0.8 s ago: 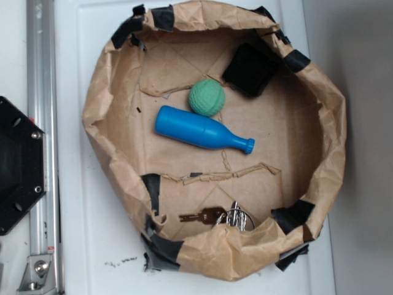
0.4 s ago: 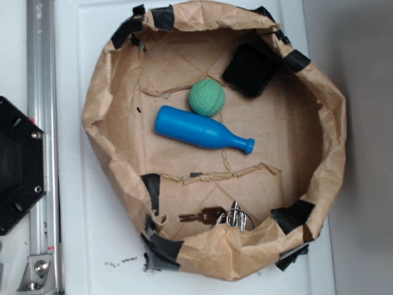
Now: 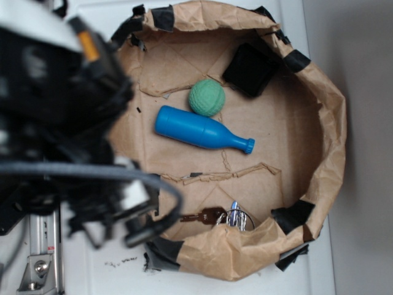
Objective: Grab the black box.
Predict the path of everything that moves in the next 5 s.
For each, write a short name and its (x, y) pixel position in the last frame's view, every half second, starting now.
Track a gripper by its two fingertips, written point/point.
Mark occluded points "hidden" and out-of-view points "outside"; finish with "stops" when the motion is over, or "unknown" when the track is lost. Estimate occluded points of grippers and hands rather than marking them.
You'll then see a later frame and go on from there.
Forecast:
black robot gripper: (83, 111)/(126, 172) (125, 95)/(165, 153) (166, 79)/(205, 135) (205, 65)/(242, 119) (210, 65)/(247, 118) (213, 65)/(251, 118) (215, 59)/(254, 113) (216, 57)/(255, 111) (221, 57)/(259, 109) (221, 51)/(257, 103) (205, 63)/(240, 112)

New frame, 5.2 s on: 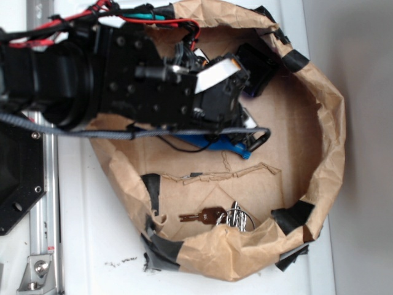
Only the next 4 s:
black box: (251, 69) (251, 69) hidden hidden hidden hidden (265, 101) hidden hidden
black robot gripper: (196, 69)/(232, 117) (217, 55)/(251, 102) (224, 53)/(255, 97) (230, 51)/(260, 92) (228, 54)/(256, 92) (221, 66)/(249, 103) (236, 91)/(259, 132) (234, 110)/(243, 158) (212, 91)/(218, 140)

